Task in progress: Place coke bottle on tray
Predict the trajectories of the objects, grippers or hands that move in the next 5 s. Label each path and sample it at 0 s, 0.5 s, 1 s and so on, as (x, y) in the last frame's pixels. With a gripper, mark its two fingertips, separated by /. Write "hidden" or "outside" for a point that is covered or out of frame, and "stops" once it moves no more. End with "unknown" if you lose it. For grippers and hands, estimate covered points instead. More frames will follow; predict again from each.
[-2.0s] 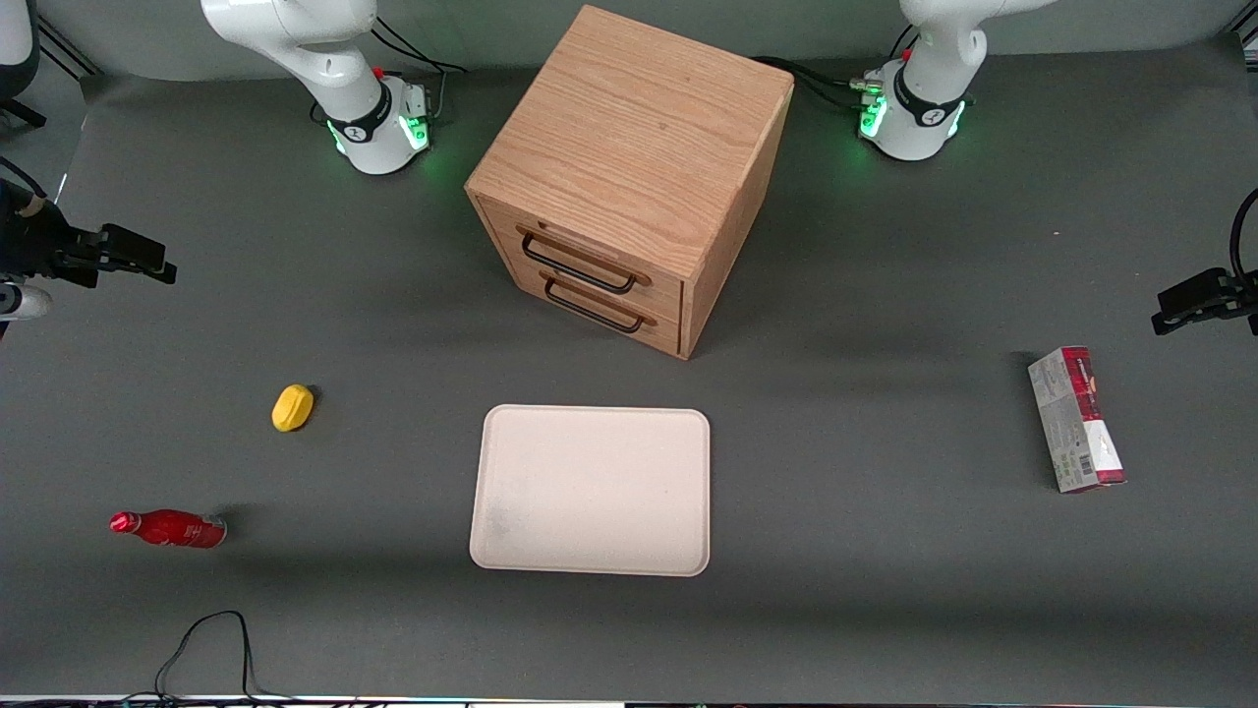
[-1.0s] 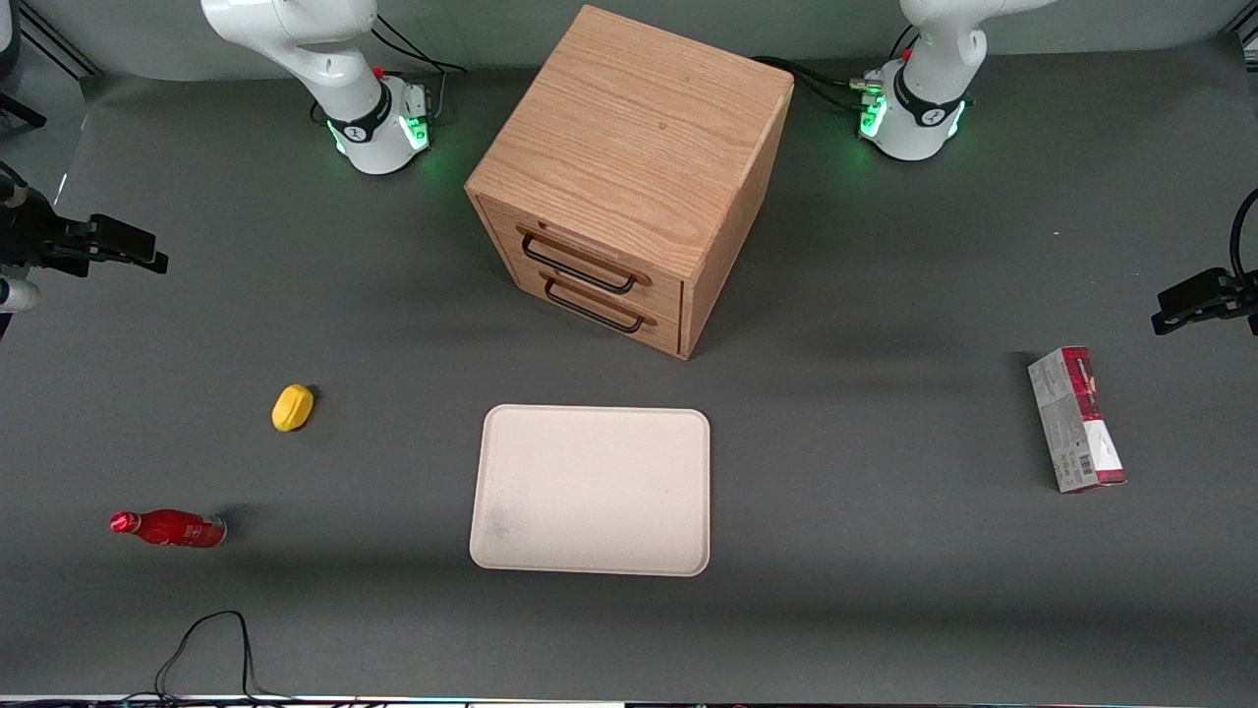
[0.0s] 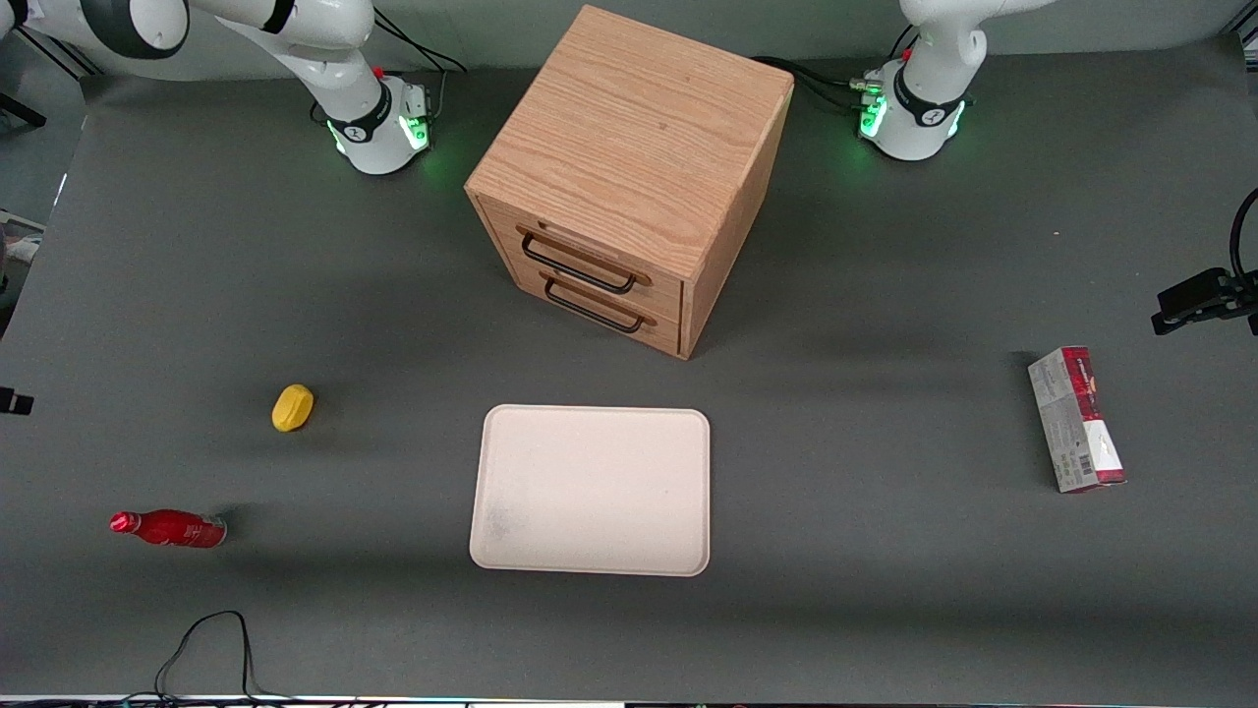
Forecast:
red coke bottle: (173, 529) (173, 529) (173, 529) (173, 529) (173, 529) (176, 529) (179, 529) (156, 492) (114, 427) (115, 386) (172, 374)
gripper: outside/(31, 407) (9, 476)/(76, 479) (57, 507)/(119, 508) (89, 521)/(148, 521) (96, 527)/(154, 527) (113, 529)/(148, 529) (131, 533)/(151, 532) (123, 512)/(143, 512) (52, 446)/(75, 445) (25, 350)/(49, 349) (51, 300)/(74, 300)

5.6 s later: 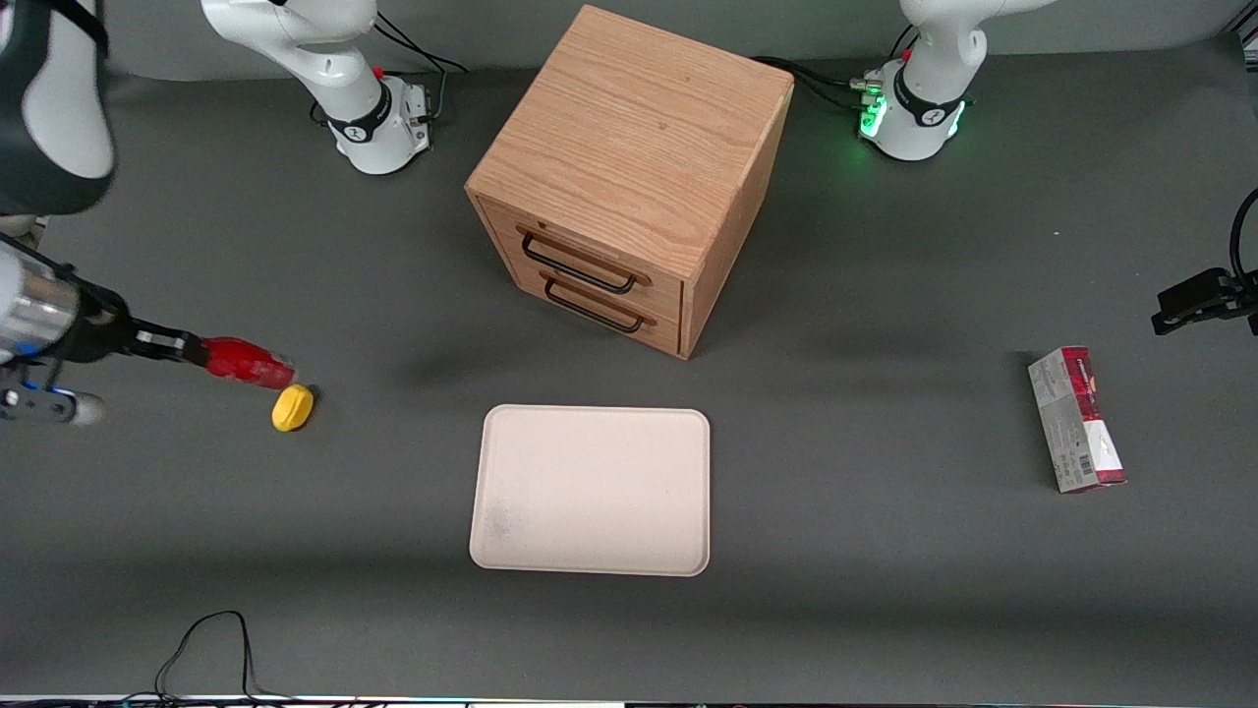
red coke bottle: (238, 360) (327, 419) (416, 478) (462, 503) (480, 513) stops
gripper: (180, 353)/(202, 357) (289, 407)/(310, 415) (382, 475)/(399, 487) (433, 497)/(450, 508) (451, 504)/(467, 515) (454, 507)/(470, 518) (434, 501)/(478, 530) (430, 499)/(480, 532) (421, 496)/(472, 529) (353, 454)/(414, 479) (246, 380)/(313, 388)

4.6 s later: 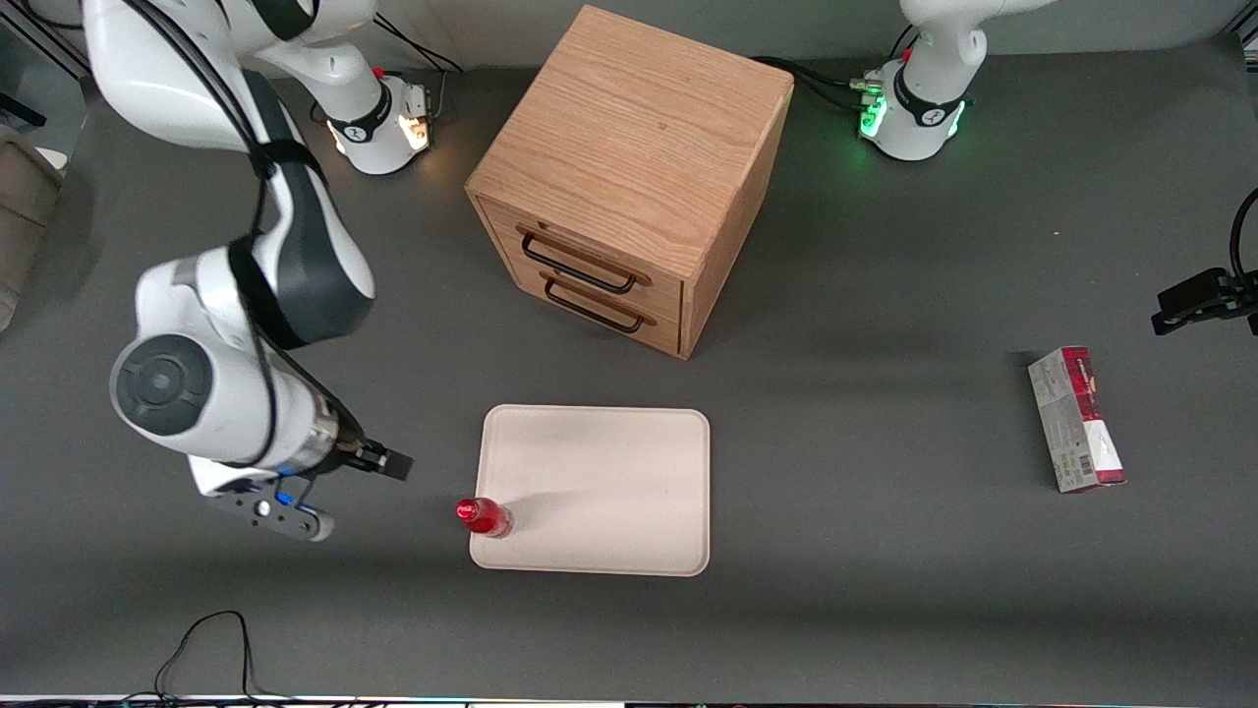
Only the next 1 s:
gripper: (336, 444)/(399, 466) (226, 363)/(293, 368) (121, 270)/(192, 267)

